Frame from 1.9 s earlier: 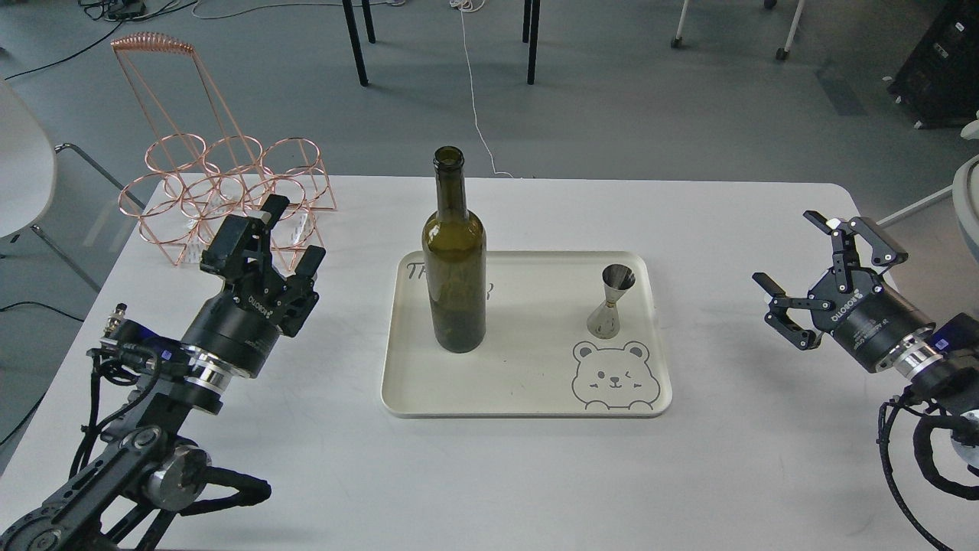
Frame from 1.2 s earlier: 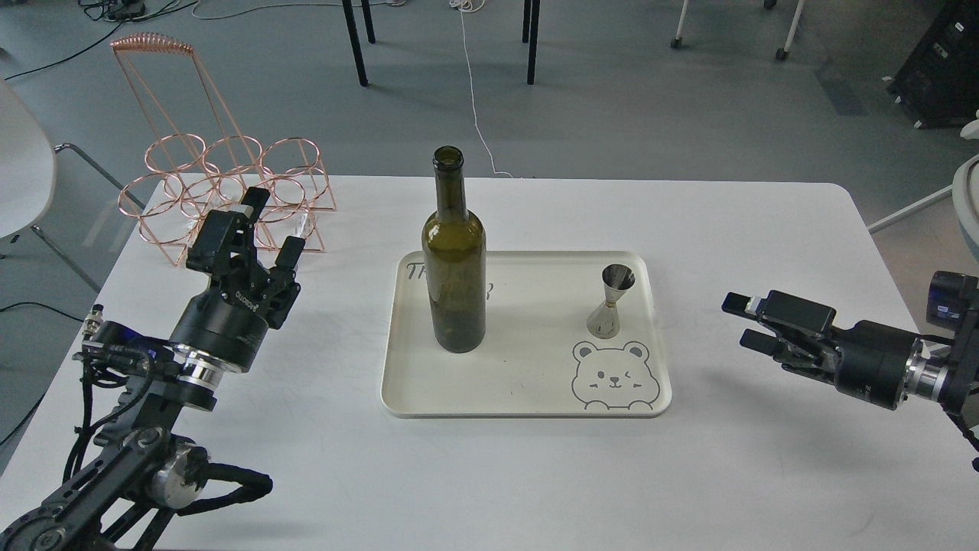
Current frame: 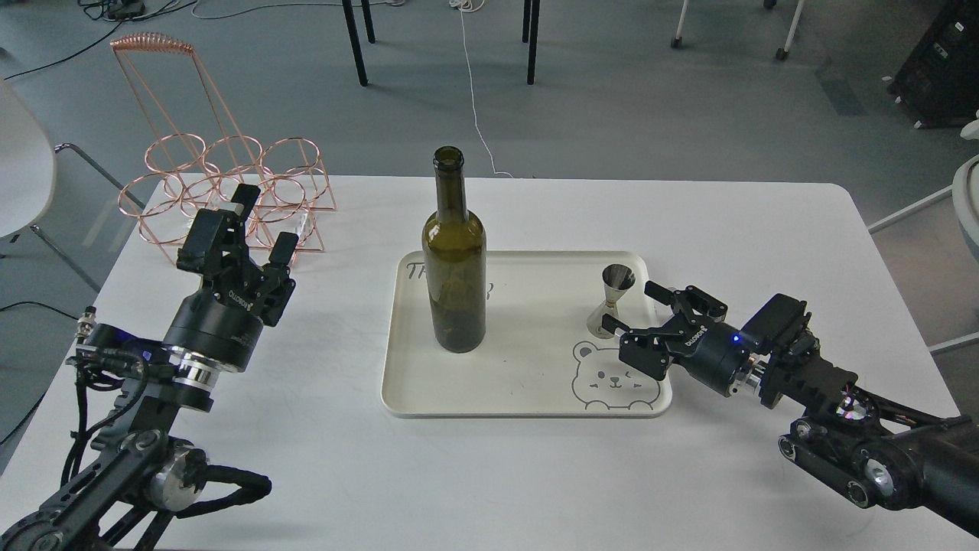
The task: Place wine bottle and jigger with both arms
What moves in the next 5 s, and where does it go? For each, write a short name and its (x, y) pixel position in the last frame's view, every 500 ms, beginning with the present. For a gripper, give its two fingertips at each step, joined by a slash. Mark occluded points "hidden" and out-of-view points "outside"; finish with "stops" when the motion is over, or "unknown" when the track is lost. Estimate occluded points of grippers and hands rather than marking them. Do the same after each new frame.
steel jigger: (610, 302) (610, 302) (622, 275) (713, 236) (783, 268) (777, 289) (773, 292) (773, 292) (773, 292) hidden hidden
robot's left gripper: (255, 189)/(297, 233) (251, 189)/(294, 233) (252, 190)/(295, 233) (253, 190)/(296, 234) (252, 186)/(295, 230) (252, 185)/(295, 229) (253, 185)/(296, 229) (253, 183)/(296, 227) (249, 167)/(294, 212) (315, 188)/(305, 198) (433, 241)/(397, 187)
robot's right gripper: (604, 323)/(643, 292) (590, 305)/(610, 290) (599, 290)/(609, 283) (698, 218)/(710, 215) (776, 263)/(790, 262) (760, 284)/(775, 283) (749, 290)/(796, 285) (806, 330)/(854, 320) (789, 170)/(772, 224) (737, 205)/(702, 265) (745, 202)/(710, 261)

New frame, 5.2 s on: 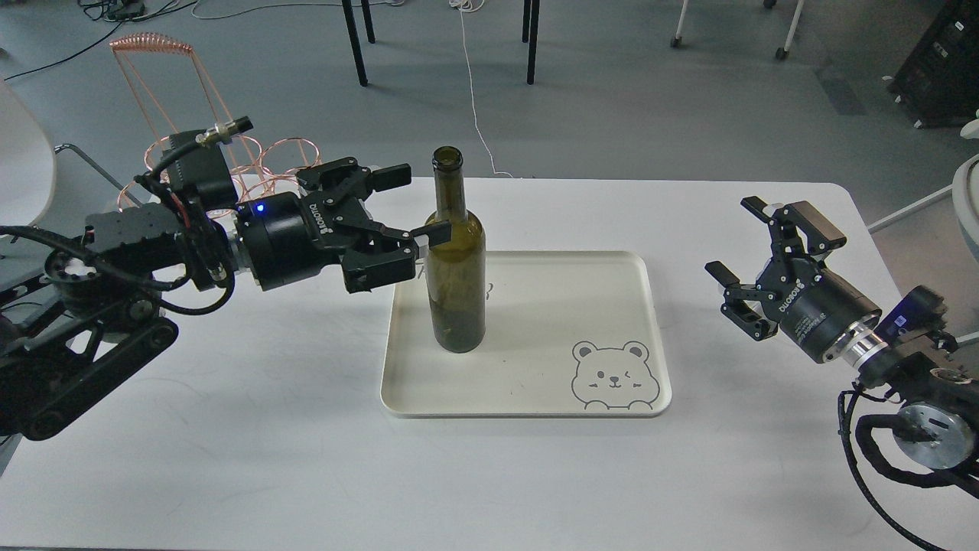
dark green wine bottle: (454, 263) (454, 263) (454, 263) (461, 256) (413, 173) (295, 74) (242, 93) (239, 107) (237, 109) (248, 140) (257, 164)
robot's left gripper: (450, 234)/(413, 184) (495, 220)/(458, 175) (518, 206)/(492, 178) (507, 190)/(503, 185) (470, 25)/(466, 21) outside outside outside (245, 8)/(239, 5) (249, 46)/(242, 42) (264, 82)/(253, 77)

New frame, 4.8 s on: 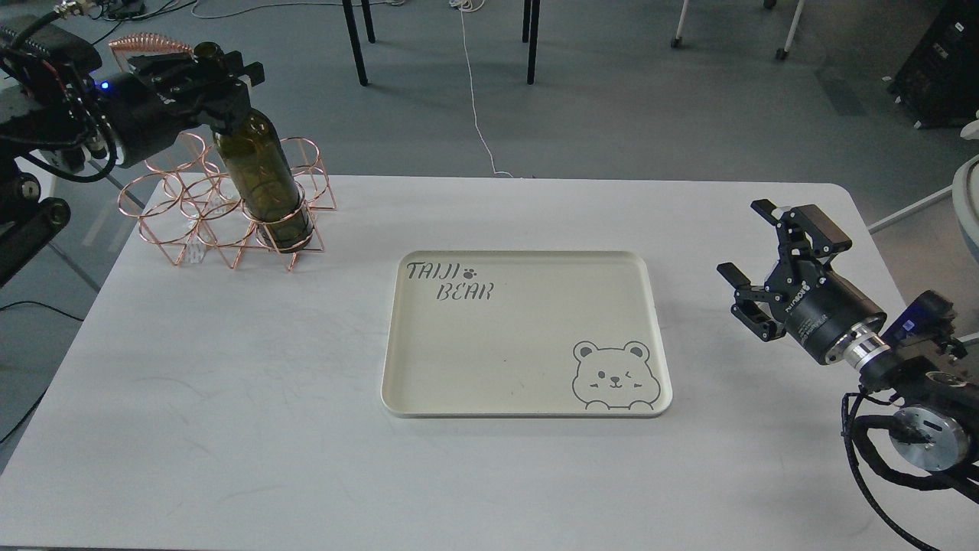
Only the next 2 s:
robot's left gripper: (264, 74)/(253, 69) (275, 95)/(253, 85) (283, 105)/(229, 80) (257, 119)/(202, 92) (258, 147)/(229, 161)
robot's right gripper: (758, 204)/(724, 262) (758, 205)/(725, 263) (758, 205)/(725, 263) (758, 205)/(725, 263) (739, 199)/(703, 256)

